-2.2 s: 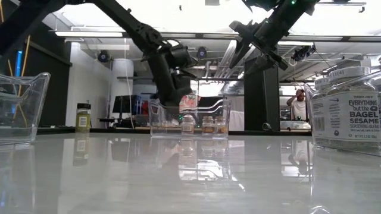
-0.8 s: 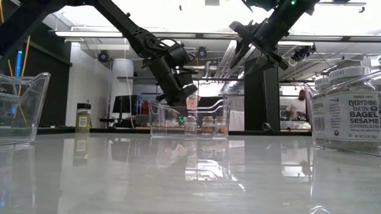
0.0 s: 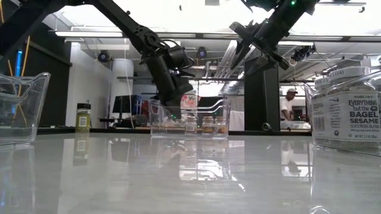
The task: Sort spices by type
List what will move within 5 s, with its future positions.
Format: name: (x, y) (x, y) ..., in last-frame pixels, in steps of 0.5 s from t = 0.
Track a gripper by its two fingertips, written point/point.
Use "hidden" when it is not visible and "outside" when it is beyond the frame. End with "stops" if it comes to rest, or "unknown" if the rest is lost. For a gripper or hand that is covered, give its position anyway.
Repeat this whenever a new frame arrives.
clear plastic bin: (189, 119) (198, 119) (201, 119) (190, 119) (184, 118) stops
small spice jar with white barcode label: (190, 125) (199, 126) (202, 126) (195, 125) (187, 125) stops
small spice jar with brown label: (208, 126) (217, 126) (219, 126) (209, 126) (201, 126) (198, 125) stops
small spice jar with orange label: (220, 126) (229, 126) (232, 126) (221, 126) (214, 126) stops
robot's left gripper: (179, 118)/(179, 118) (190, 119)/(190, 119) (190, 107)/(190, 107) (167, 116)/(167, 116) (155, 118)/(155, 118) (176, 97)/(176, 97) (188, 114)/(188, 114) (191, 112)/(191, 112) (176, 65)/(176, 65) (143, 34)/(143, 34) outside
robot's right gripper: (231, 69)/(244, 78) (232, 70)/(245, 79) (231, 69)/(244, 78) (230, 70)/(243, 79) (230, 70)/(242, 79) (230, 70)/(243, 79) (230, 70)/(243, 79) (230, 70)/(243, 79) (230, 70)/(242, 79) (225, 64)/(235, 75) (222, 59)/(231, 71)

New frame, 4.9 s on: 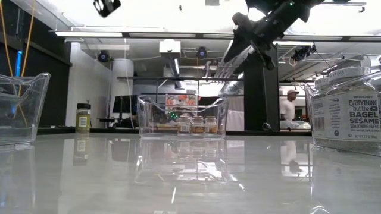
small spice jar with white barcode label: hidden hidden hidden hidden hidden hidden hidden hidden (163, 87) (165, 99) (167, 115)
robot's left gripper: outside outside outside outside outside outside outside outside (166, 65)/(170, 64) (170, 105)/(172, 104) (168, 116)/(168, 117)
robot's right gripper: (225, 62)/(234, 74) (213, 19)/(217, 41) outside/(235, 7) outside/(245, 8) outside/(253, 20) outside/(254, 23) outside/(255, 24) outside/(256, 21) outside/(229, 20) (211, 19)/(222, 39) (212, 31)/(223, 49)

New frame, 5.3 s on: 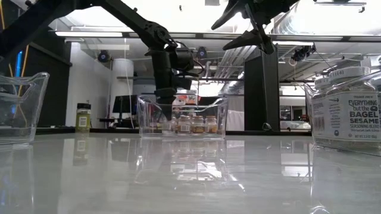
green-label spice jar with black lid: (83, 118) (83, 118) (83, 118) (83, 118) (83, 118) (83, 118) (83, 118) (86, 120) (89, 124) (84, 127) (74, 127)
robot's left gripper: (169, 117)/(169, 120) (173, 101)/(174, 103) (121, 82)/(128, 82) (98, 84)/(98, 84) (89, 90)/(89, 90) (86, 95)/(86, 95) (87, 101)/(87, 101) (92, 108)/(92, 108) (92, 98)/(92, 98) (93, 110)/(93, 110) (92, 120)/(92, 120)

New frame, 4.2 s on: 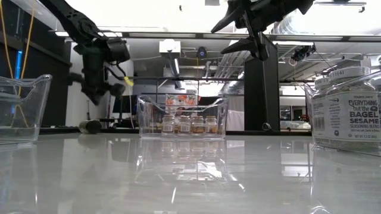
green-label spice jar with black lid: (90, 127) (80, 127) (70, 127) (65, 127) (61, 127) (57, 127) (55, 127) (75, 98) (125, 40) (158, 8) (166, 3)
robot's left gripper: (95, 102)/(95, 102) (92, 114)/(92, 114) (92, 123)/(92, 123) (98, 128)/(98, 128) (74, 103)/(74, 103) (56, 104)/(67, 107) (44, 127)/(67, 129) (65, 131)/(77, 130) (147, 54)/(149, 49) (166, 8)/(166, 2) outside
robot's right gripper: (212, 33)/(221, 53) (212, 37)/(221, 55) (212, 37)/(221, 55) (212, 37)/(221, 55) (213, 38)/(221, 55) (213, 40)/(221, 56) (214, 40)/(221, 57) (213, 39)/(221, 56) outside/(201, 14) outside/(178, 13) outside/(171, 1)

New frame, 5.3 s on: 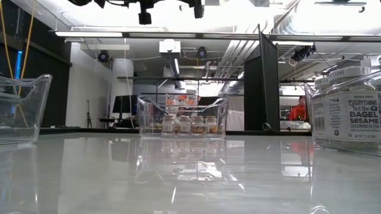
green-label spice jar with black lid: (171, 0) hidden hidden hidden (186, 23) (193, 25) (184, 15) (175, 22) (166, 34) (152, 31) (110, 4)
robot's left gripper: outside outside outside outside (131, 21)/(129, 6) (145, 15)/outside outside (158, 19)/(150, 2) (164, 53)/(156, 47) (153, 58)/(148, 56) (99, 14)/(99, 5)
robot's right gripper: outside outside outside outside (197, 19)/(203, 35) (208, 20)/(209, 36) (208, 12)/(206, 28) (185, 30)/(186, 41) (181, 30)/(182, 41) (184, 14)/(186, 34) outside/(170, 8)

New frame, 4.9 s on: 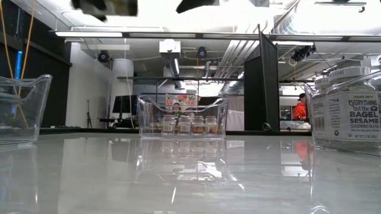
green-label spice jar with black lid: (110, 4) hidden (51, 0) (55, 0) (59, 0) (64, 0) (69, 0) (78, 8) (43, 22) (27, 48) (42, 71)
clear plastic bin: (21, 109) (21, 109) (21, 109) (21, 109) (21, 109) (21, 109) (21, 109) (21, 109) (21, 109) (24, 109) (32, 109)
robot's left gripper: (111, 25)/(110, 18) outside outside (80, 4)/outside (80, 5)/outside (82, 7)/outside (84, 13)/outside outside outside outside outside
robot's right gripper: outside/(180, 12) outside outside outside/(110, 7) outside/(90, 4) outside outside outside/(112, 1) outside (13, 12)/(37, 33) (32, 48)/(53, 61)

